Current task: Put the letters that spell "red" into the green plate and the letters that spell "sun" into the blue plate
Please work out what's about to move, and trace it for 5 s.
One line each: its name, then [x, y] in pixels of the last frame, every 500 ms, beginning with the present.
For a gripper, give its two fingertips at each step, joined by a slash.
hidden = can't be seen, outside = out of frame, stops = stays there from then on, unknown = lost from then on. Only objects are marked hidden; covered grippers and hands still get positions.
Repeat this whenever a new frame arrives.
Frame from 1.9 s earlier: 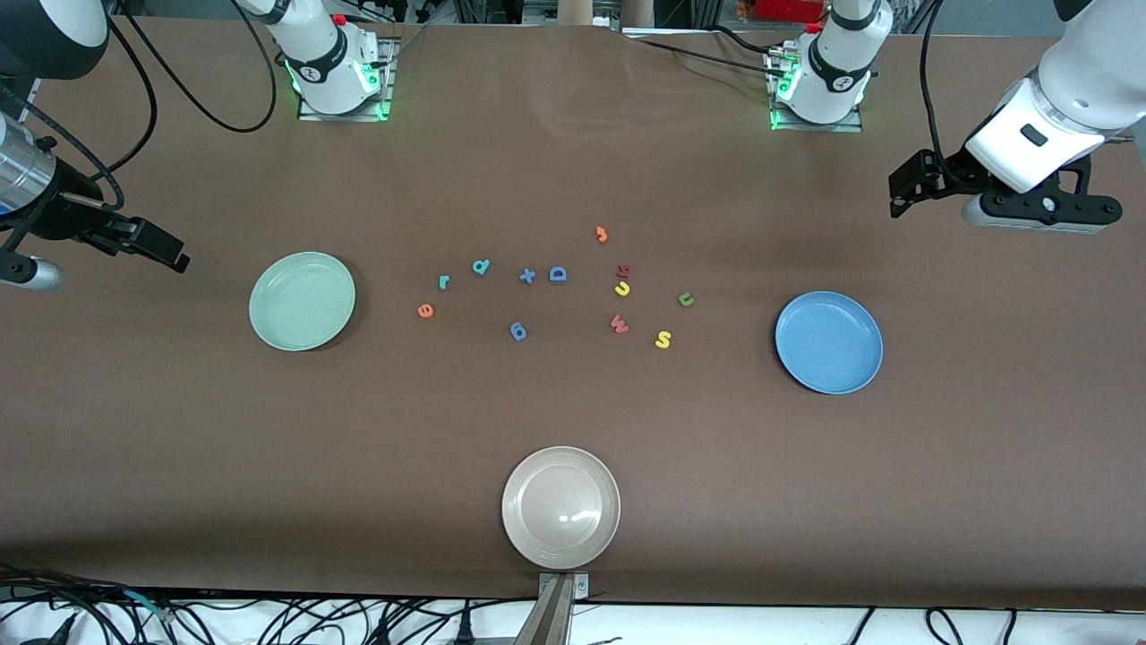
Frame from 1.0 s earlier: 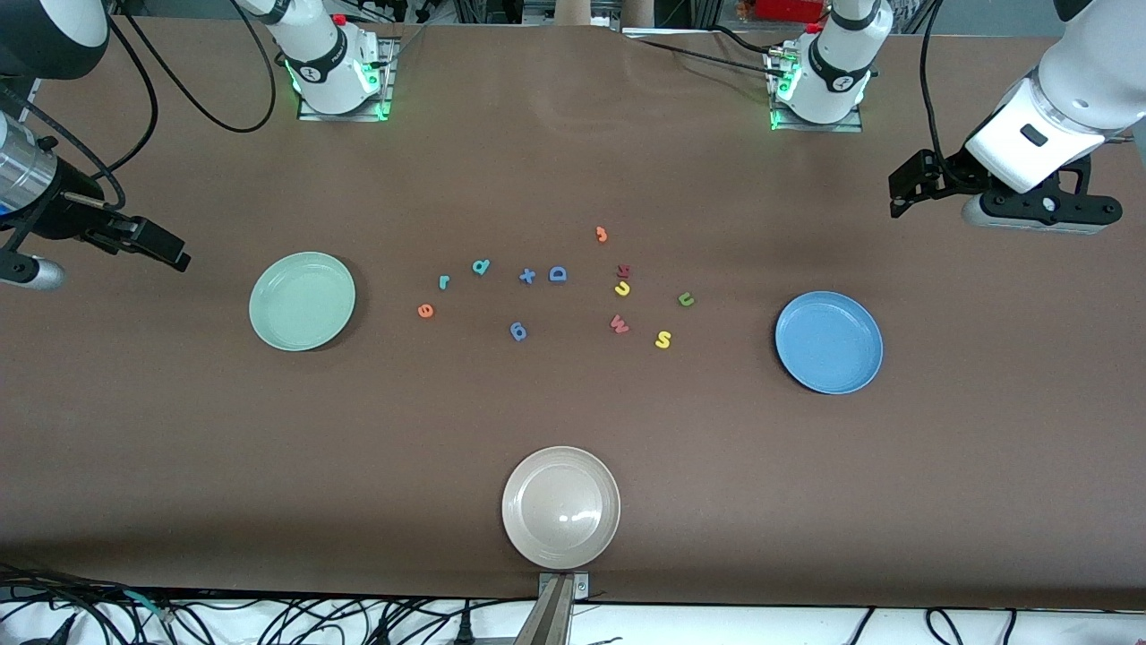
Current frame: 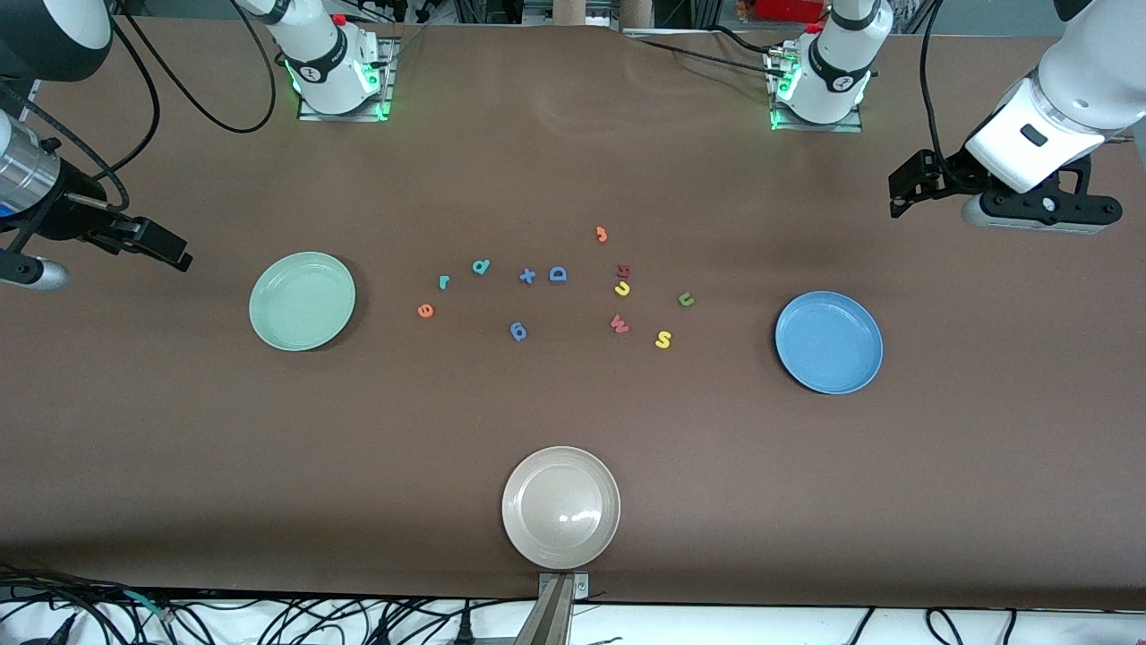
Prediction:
robot's right gripper: [123, 250]/[185, 265] [125, 251]/[187, 267] [127, 252]/[189, 268] [129, 252]/[190, 267] [133, 253]/[194, 269] [135, 253]/[197, 269] [148, 255]/[210, 270] [150, 255]/[211, 271] [150, 256]/[211, 271] [175, 266]/[235, 281] [273, 295]/[331, 305]

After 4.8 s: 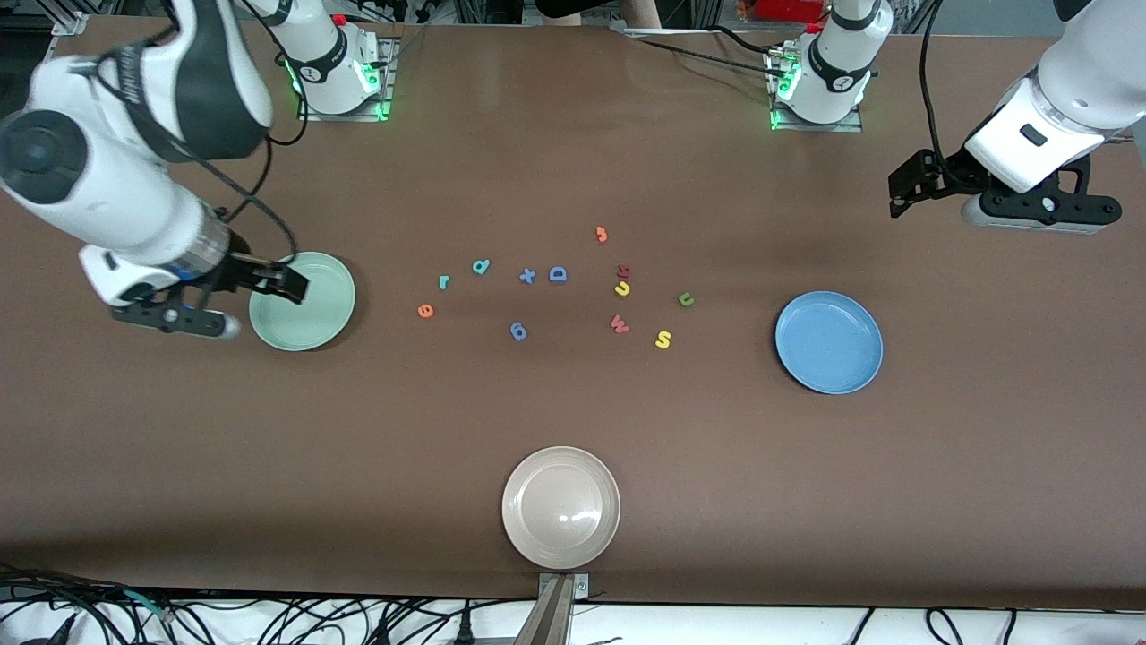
robot's left gripper: [894, 210]/[965, 216] [891, 211]/[961, 218] [801, 276]/[862, 288] [737, 337]/[789, 349] [689, 367]/[735, 377] [637, 347]/[681, 354] [642, 339]/[686, 347] [644, 333]/[685, 342] [655, 337]/[670, 340] [664, 335]/[678, 338] [721, 342]/[736, 348]
robot's right gripper: [240, 288]/[300, 299] [327, 305]/[380, 315] [358, 308]/[405, 319] [382, 310]/[426, 319] [403, 317]/[438, 325] [409, 315]/[434, 322] [408, 312]/[433, 318] [412, 312]/[435, 318] [419, 314]/[430, 317] stops

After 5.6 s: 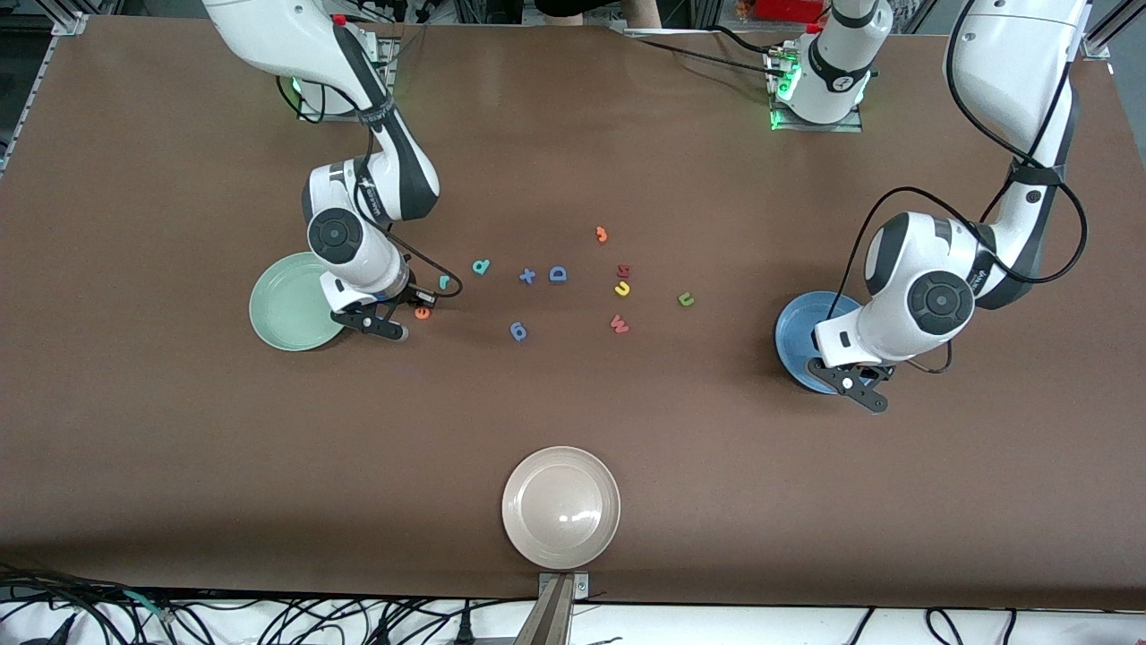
robot's left gripper: [826, 355]/[840, 364] [821, 341]/[841, 353] [788, 331]/[829, 359] [707, 306]/[751, 325] [676, 294]/[717, 312] [668, 285]/[708, 302] [673, 286]/[703, 299] [683, 295]/[696, 300] [692, 305]/[705, 310] [770, 319]/[784, 325] [834, 325]/[853, 336]
robot's right gripper: [414, 304]/[415, 304] [411, 293]/[412, 293] [424, 284]/[441, 291] [415, 279]/[448, 292] [419, 278]/[450, 290] [425, 276]/[456, 288] [429, 276]/[455, 287] [438, 282]/[446, 285] [366, 275]/[374, 279] [272, 282]/[280, 285] [273, 301]/[281, 304]

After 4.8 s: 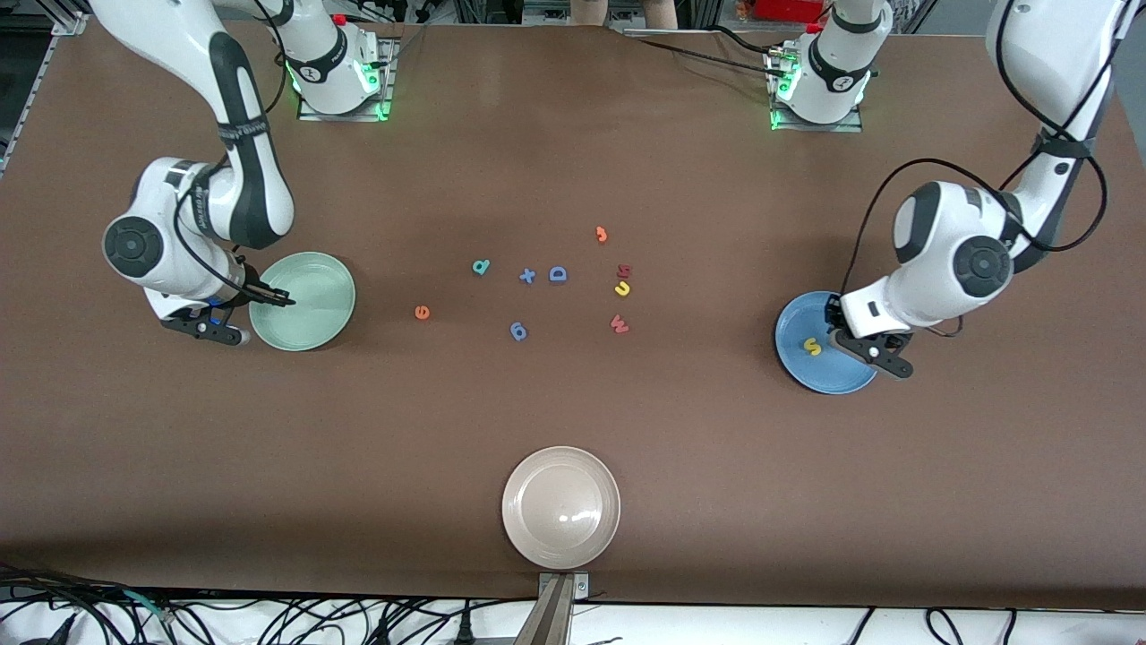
robot's left gripper: [830, 328]/[843, 335] [818, 319]/[853, 340] [740, 297]/[780, 322] [641, 258]/[683, 281] [610, 255]/[653, 274] [596, 274]/[637, 291] [596, 279]/[637, 296] [605, 281]/[632, 292] [615, 286]/[629, 291] [628, 298]/[642, 303] [676, 318]/[690, 325]
robot's right gripper: [268, 297]/[276, 299] [282, 303]/[294, 307] [268, 303]/[310, 315] [314, 295]/[357, 313] [396, 279]/[439, 302] [452, 279]/[490, 303] [456, 271]/[490, 295] [459, 261]/[494, 285] [455, 254]/[489, 278] [465, 255]/[498, 277] [476, 262]/[489, 271]

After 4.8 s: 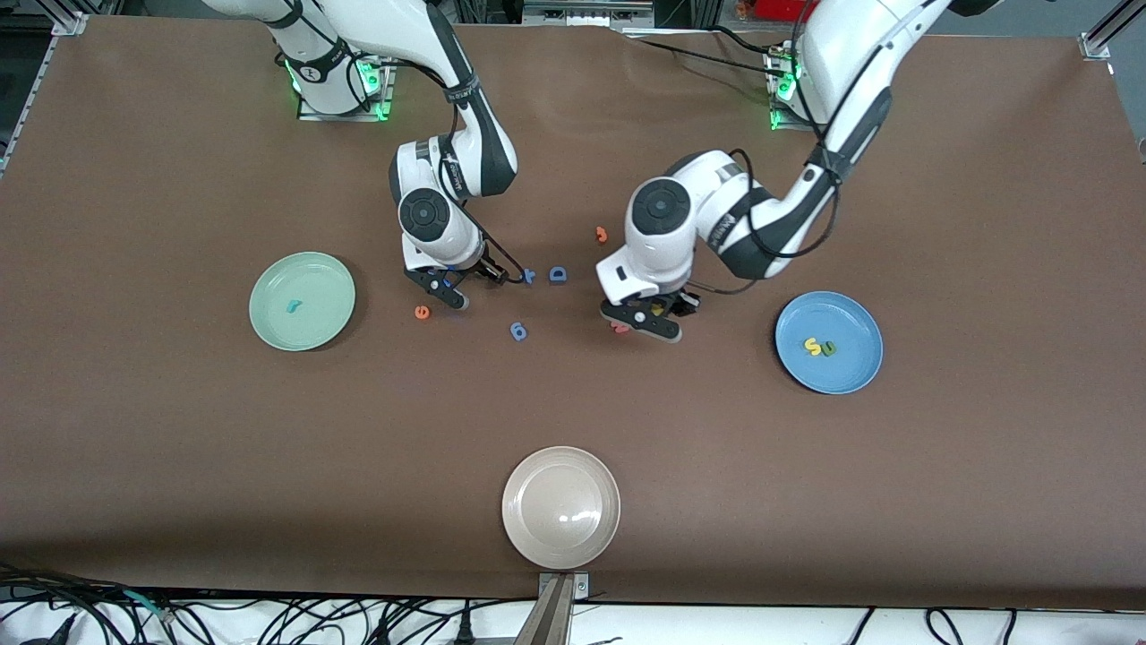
robot's left gripper: [651, 304]/[665, 309] [745, 342]/[759, 351] [804, 331]/[817, 341] [805, 320]/[835, 341] [803, 322]/[846, 354] [836, 307]/[892, 335] [854, 268]/[920, 292] [857, 259]/[921, 280] [870, 262]/[939, 275] [895, 220]/[968, 229] [881, 245]/[951, 253]
robot's right gripper: [473, 261]/[494, 274] [474, 265]/[485, 272] [396, 263]/[408, 271] [308, 278]/[321, 284] [316, 288]/[328, 292] [321, 294]/[334, 299] [296, 287]/[333, 300] [316, 290]/[360, 304] [345, 298]/[390, 308] [384, 307]/[427, 318] [390, 301]/[430, 314]

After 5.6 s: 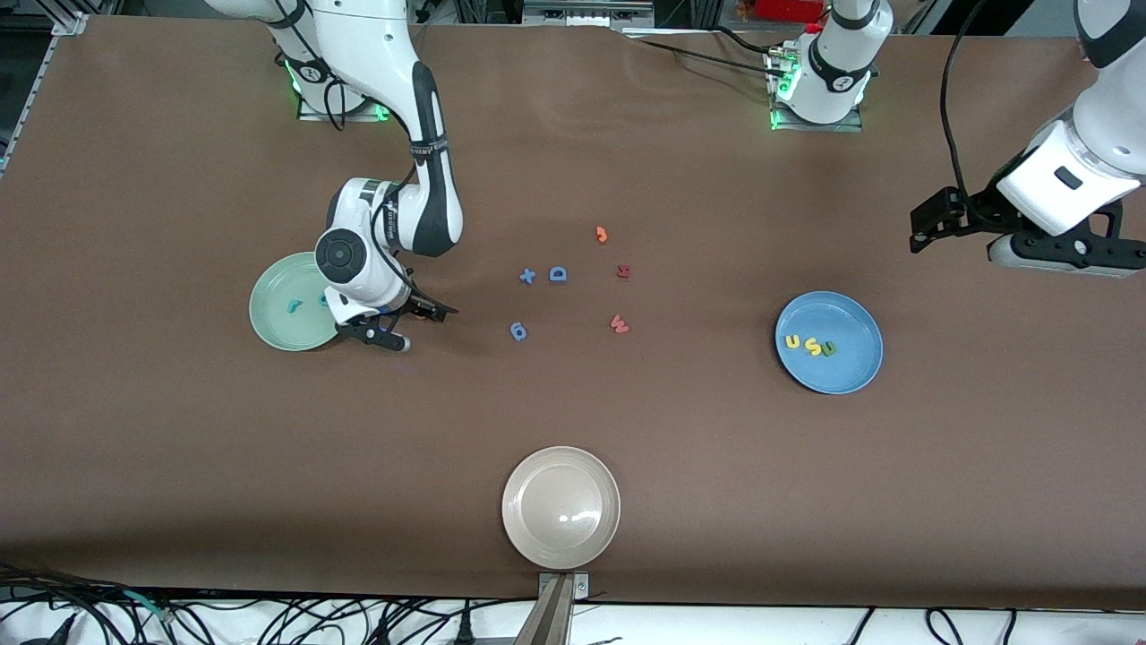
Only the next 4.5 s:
robot's left gripper: [914, 246]/[985, 253] [908, 240]/[978, 245] [901, 233]/[970, 238] [903, 234]/[972, 238] [896, 233]/[965, 238] stops
robot's right gripper: [398, 304]/[434, 316] [408, 310]/[422, 315] [377, 311]/[390, 316] [300, 296]/[314, 300] [288, 284]/[301, 288] [300, 285]/[313, 288] [283, 287]/[312, 294] [241, 291]/[285, 302] [217, 292]/[268, 305] [217, 269]/[271, 287]

